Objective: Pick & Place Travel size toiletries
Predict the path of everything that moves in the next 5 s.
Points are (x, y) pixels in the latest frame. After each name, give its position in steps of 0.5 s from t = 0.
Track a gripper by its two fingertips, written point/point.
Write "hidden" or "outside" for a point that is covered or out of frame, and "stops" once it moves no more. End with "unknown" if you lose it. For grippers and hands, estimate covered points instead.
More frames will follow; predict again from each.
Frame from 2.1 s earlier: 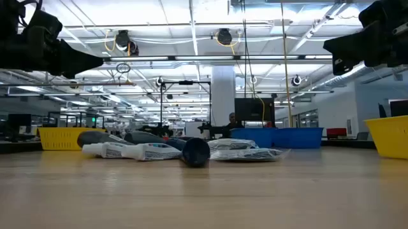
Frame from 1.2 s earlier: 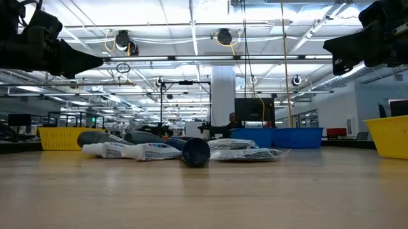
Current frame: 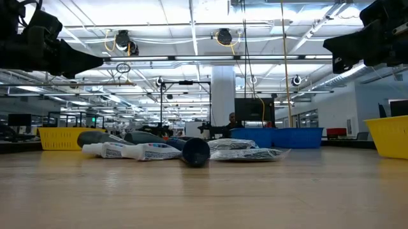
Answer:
silver foil packet: (232, 145) (232, 145) (232, 145) (232, 145) (232, 145) (232, 145) (228, 144) (228, 134) (237, 124) (249, 114) (251, 116)
robot's left gripper: (104, 62)/(104, 61) (105, 59)/(104, 58) (106, 56)/(105, 55) (128, 76)/(127, 75) (169, 94)/(170, 93) (187, 122)/(187, 122) (191, 127)/(192, 127) stops
robot's right gripper: (324, 52)/(324, 52) (315, 44)/(315, 44) (289, 78)/(288, 80) (257, 107)/(251, 103) (256, 132)/(245, 121) (246, 149)/(235, 136) (238, 142)/(236, 140) (237, 123)/(237, 123) (256, 87)/(256, 87) (255, 96)/(255, 96) (255, 112)/(255, 112)

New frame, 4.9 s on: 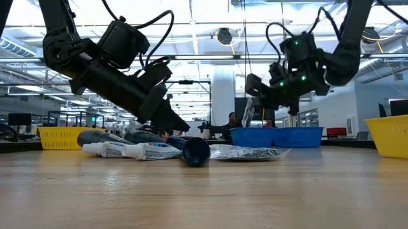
silver foil packet: (251, 114) (252, 122) (254, 127) (260, 132) (260, 132) (260, 132) (260, 132) (260, 132) (260, 132) (260, 132) hidden
dark blue tube: (182, 145) (182, 145) (182, 145) (182, 145) (182, 145) (182, 145) (182, 145) (182, 145) (183, 145) (185, 145) (214, 117)
silver foil packet: (247, 155) (247, 155) (247, 155) (247, 155) (247, 155) (247, 155) (247, 155) (247, 154) (247, 154) (247, 154) (269, 135)
robot's left gripper: (189, 130)/(190, 130) (189, 129)/(190, 129) (190, 130)/(190, 130) (190, 130)/(190, 130) (191, 126)/(192, 126) (191, 126)/(192, 126) (185, 133)/(185, 133) (178, 135)/(178, 135) stops
robot's right gripper: (254, 107)/(254, 107) (254, 117)/(254, 117) (250, 114)/(258, 118) (251, 100)/(263, 104) (266, 103)/(274, 103) (240, 114)/(240, 114) (200, 124)/(203, 126) (185, 139)/(190, 138) (187, 143)/(190, 142) (188, 153)/(191, 151) (206, 116)/(207, 117)

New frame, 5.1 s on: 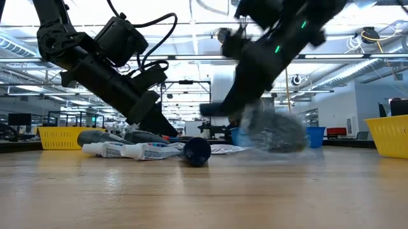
dark blue tube: (221, 109) (250, 64) (228, 114) (236, 144) (237, 146) (304, 105) (357, 72) hidden hidden hidden hidden
silver foil packet: (274, 130) (302, 83) (280, 137) (279, 154) stops
robot's right gripper: (222, 104)/(222, 107) (244, 62)/(246, 68) (225, 114)/(227, 119) (234, 146)/(238, 149) (236, 149)/(241, 151) (242, 108)/(243, 111) (398, 39)/(405, 50) outside outside outside (306, 6)/(305, 36)

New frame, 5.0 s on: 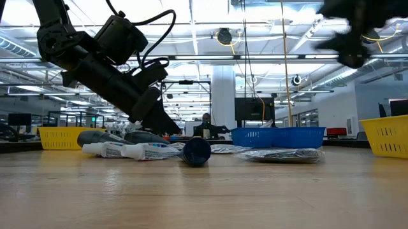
grey tube: (145, 139) (145, 139) (144, 138) (140, 131) (135, 124) (124, 124) (103, 136) (85, 146) stops
robot's left gripper: (180, 132)/(181, 132) (175, 124)/(176, 124) (144, 116)/(147, 116) (138, 149)/(154, 149) (144, 148)/(152, 148) (109, 100)/(120, 102) (93, 99)/(100, 101) (58, 134)/(78, 136) (63, 140)/(88, 139) (75, 145)/(95, 142) (81, 145)/(95, 144)
robot's right gripper: (306, 6)/(305, 36) (268, 78)/(269, 86) (247, 116)/(251, 120) (227, 143)/(233, 143) (228, 144)/(234, 144) (229, 146)/(235, 146) stops

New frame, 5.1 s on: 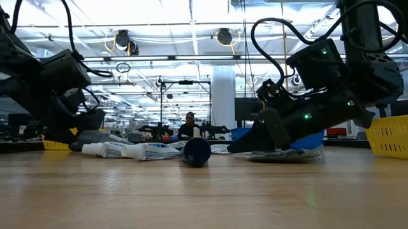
grey tube: (87, 146) hidden hidden hidden hidden hidden (110, 115) (86, 95) (74, 119) hidden hidden
robot's left gripper: (81, 145)/(95, 144) (94, 149)/(106, 147) (93, 145)/(110, 144) (102, 144)/(118, 142) (111, 150)/(124, 149) (119, 140)/(131, 138) (113, 112)/(124, 110) (85, 92)/(97, 96) (72, 118)/(85, 123) (70, 132)/(84, 136) (66, 132)/(83, 138)

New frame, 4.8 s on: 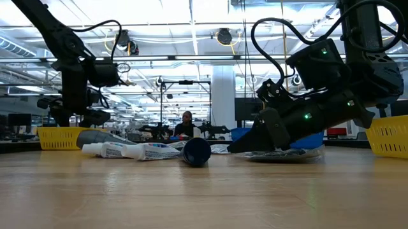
white toothpaste tube: (150, 151) (150, 151) (150, 151) (150, 151) (150, 151) (147, 150) (159, 141) (200, 122) (258, 104) (290, 116) hidden
robot's left gripper: (67, 133)/(83, 138) (69, 125)/(87, 131) (150, 88)/(156, 86) (143, 112)/(138, 112) (142, 138)/(139, 144) (149, 135)/(148, 141) (151, 119)/(152, 122) (145, 102)/(149, 104) (169, 109)/(175, 109) (176, 125)/(183, 126) (175, 126)/(183, 127)
robot's right gripper: (231, 149)/(237, 149) (230, 148)/(236, 148) (213, 92)/(212, 103) (160, 110)/(158, 115) (166, 136)/(161, 134) (168, 157)/(165, 154) (170, 156)/(169, 156) (210, 129)/(210, 130) (265, 98)/(267, 98) (297, 115)/(299, 115) (299, 130)/(301, 130)

